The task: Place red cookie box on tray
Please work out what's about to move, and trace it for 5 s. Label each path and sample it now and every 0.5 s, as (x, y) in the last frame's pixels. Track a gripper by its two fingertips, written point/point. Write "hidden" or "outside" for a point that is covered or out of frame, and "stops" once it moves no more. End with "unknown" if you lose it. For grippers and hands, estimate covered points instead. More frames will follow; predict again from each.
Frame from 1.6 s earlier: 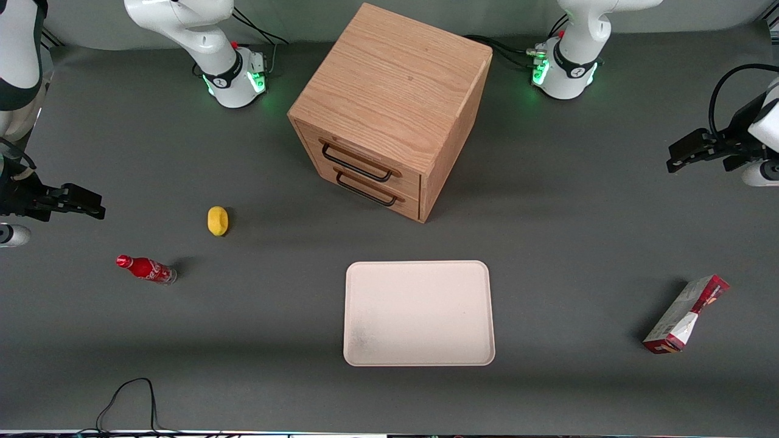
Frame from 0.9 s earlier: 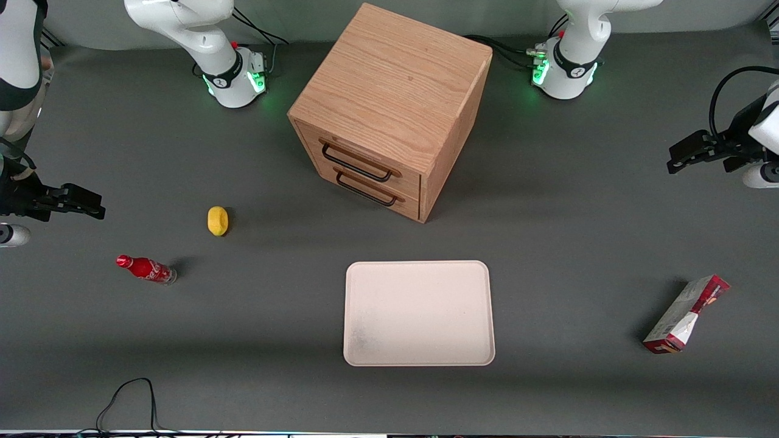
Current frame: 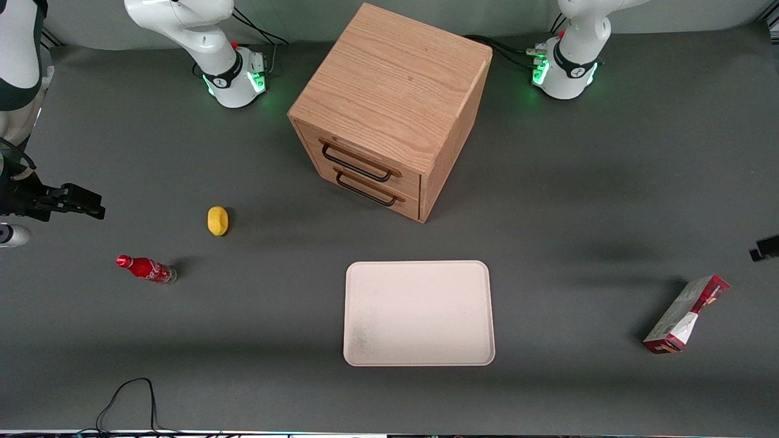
red cookie box: (686, 314) (686, 314) (686, 314) (686, 314) (686, 314) (686, 314) (684, 313) (707, 310) (762, 302) (769, 274) (764, 240)
gripper: (747, 250)/outside (777, 286)/outside (763, 280)/outside (717, 283)/(755, 313) (686, 287)/(717, 314) (680, 297)/(708, 321) (689, 310)/(692, 313) (711, 309)/(712, 310) outside outside outside

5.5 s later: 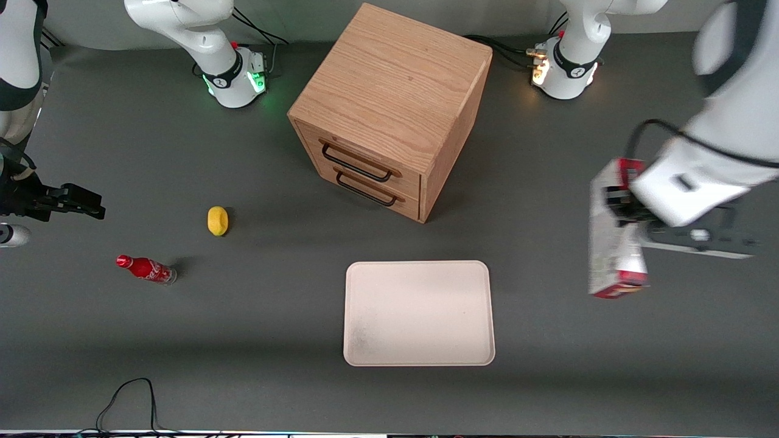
red cookie box: (617, 229) (538, 233) (499, 244) (487, 270) (476, 297) stops
gripper: (621, 223)/(623, 223) (522, 224)/(523, 223) (497, 238)/(498, 237) (478, 278)/(479, 278) (474, 294)/(475, 294) (471, 296)/(472, 296) (470, 297)/(476, 296) (458, 298)/(492, 295) (485, 255)/(529, 248) (559, 206)/(611, 195) (656, 193)/(710, 185)

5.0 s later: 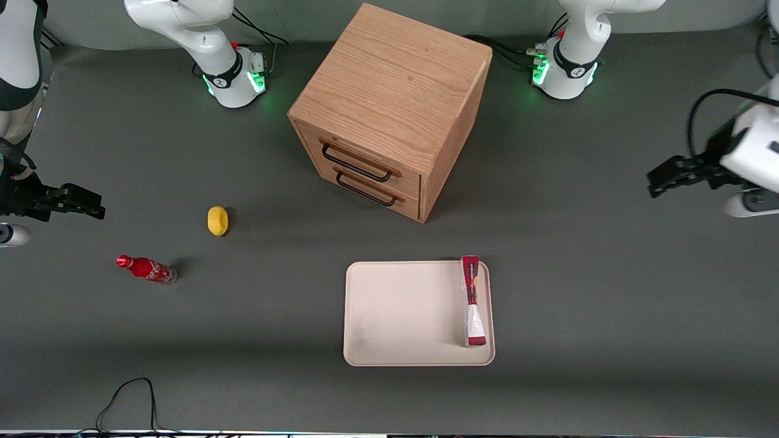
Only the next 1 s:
gripper: (652, 193)/(706, 186) (670, 205)/(722, 199) (678, 192)/(731, 189)

